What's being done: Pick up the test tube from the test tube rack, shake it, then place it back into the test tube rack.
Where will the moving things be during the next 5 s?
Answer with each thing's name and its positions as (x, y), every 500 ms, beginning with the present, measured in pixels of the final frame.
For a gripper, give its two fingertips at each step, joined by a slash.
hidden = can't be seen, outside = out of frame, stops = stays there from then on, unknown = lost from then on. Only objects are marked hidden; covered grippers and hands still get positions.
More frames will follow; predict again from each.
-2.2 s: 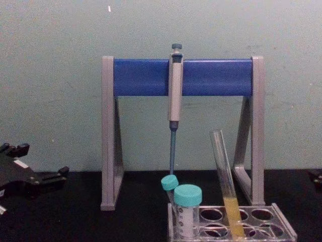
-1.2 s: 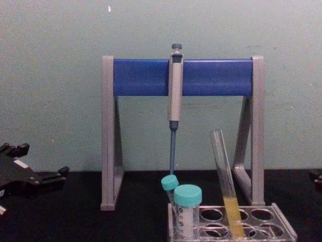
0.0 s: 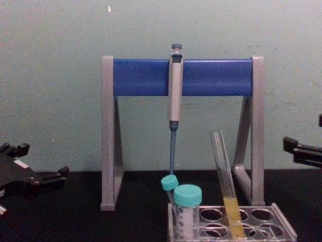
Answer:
glass test tube with yellow liquid: (228, 188) (228, 188) (228, 188) (228, 188) (228, 188) (228, 188) (228, 188) (228, 187) (230, 187) (231, 185) (237, 164)
robot's right gripper: (286, 142)/(320, 118) (248, 149)/(277, 124) (223, 163)/(250, 139) (211, 167)/(237, 147) (208, 172)/(234, 152) (207, 174)/(233, 153) (207, 173)/(233, 153) (211, 169)/(228, 155) (219, 165)/(225, 160) (219, 164)/(225, 160) (226, 140)/(233, 136)

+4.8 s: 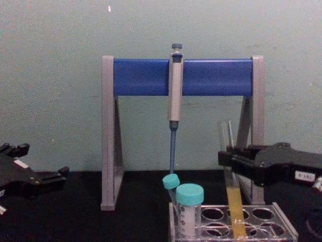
glass test tube with yellow liquid: (232, 181) (243, 138) (241, 126) (251, 126) (277, 145) (277, 126) (259, 112) (266, 126) (288, 126) (281, 125) (265, 125)
robot's right gripper: (222, 156)/(228, 152) (237, 111)/(243, 108) (256, 87)/(263, 84) (231, 94)/(236, 92) (267, 115)/(272, 112) (277, 102)/(284, 98) (253, 81)/(260, 80) (253, 93)/(258, 92) (285, 98)/(291, 95) (264, 84)/(271, 81) (234, 85)/(239, 83)

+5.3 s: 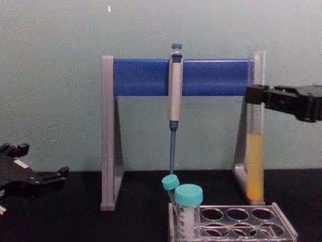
glass test tube with yellow liquid: (256, 126) (287, 124) (258, 114) (245, 118) (248, 122) (244, 130) (242, 145) (240, 155) (236, 169) (234, 178) (232, 183)
robot's right gripper: (249, 93)/(254, 90) (278, 94)/(284, 91) (251, 87)/(258, 84) (239, 87)/(244, 85) (248, 92)/(254, 89) (239, 101)/(244, 98) (236, 116)/(241, 113) (233, 127)/(238, 123) (228, 141)/(233, 138) (224, 154)/(230, 150) (223, 159)/(228, 155)

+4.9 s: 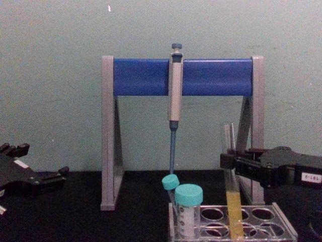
robot's right gripper: (223, 158)/(228, 154) (221, 163)/(226, 159) (221, 164)/(226, 160) (221, 164)/(226, 160) (214, 168)/(229, 156) (212, 171)/(233, 154) (241, 131)/(266, 118) (295, 152)/outside (297, 182)/outside stops

